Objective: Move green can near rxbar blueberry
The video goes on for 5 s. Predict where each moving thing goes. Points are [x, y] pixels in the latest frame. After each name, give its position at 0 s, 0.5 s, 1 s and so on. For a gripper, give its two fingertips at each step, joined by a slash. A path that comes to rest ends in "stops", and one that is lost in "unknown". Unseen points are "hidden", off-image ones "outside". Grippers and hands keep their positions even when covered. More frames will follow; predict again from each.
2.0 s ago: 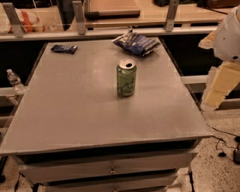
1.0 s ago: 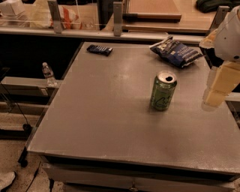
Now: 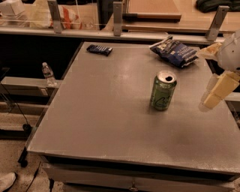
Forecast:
green soda can: [164, 91] [164, 91] [164, 91] [164, 91] [164, 91] [164, 91] [164, 91] [164, 92] [164, 93] [165, 91] [170, 84]
white robot gripper with yellow fingers: [202, 109]/[196, 54] [200, 110]/[196, 57] [196, 112]/[192, 61] [190, 114]/[185, 66] [184, 114]/[179, 68] [179, 114]/[173, 68] [175, 113]/[167, 68] [170, 108]/[167, 71] [165, 102]/[167, 74] [163, 96]/[169, 74] [166, 90]/[173, 67]

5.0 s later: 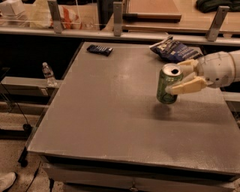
green soda can: [170, 84] [175, 73] [170, 65] [160, 58] [149, 51] [139, 46] [133, 44] [130, 42] [127, 40] [123, 39] [120, 38]
white robot gripper with yellow fingers: [166, 90]/[173, 67] [172, 80]/[179, 55] [167, 71]/[175, 47] [155, 64]/[164, 41] [144, 56]/[154, 35] [134, 51]/[142, 31] [128, 48]/[137, 29] [125, 45]/[134, 28] [121, 43]/[130, 27] [117, 41]/[127, 27] [113, 40]/[123, 27]

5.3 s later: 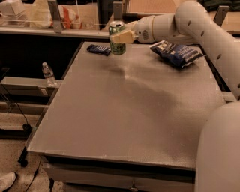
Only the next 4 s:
green soda can: [117, 38] [115, 39] [115, 40] [114, 42] [114, 43] [113, 44] [113, 45] stops
white robot gripper with yellow fingers: [111, 39]/[120, 27] [109, 39]/[118, 28] [108, 40]/[118, 30] [107, 41]/[117, 32] [107, 43]/[117, 33] [106, 44]/[116, 35] [106, 45]/[116, 36] [105, 48]/[116, 34] [105, 51]/[116, 33]

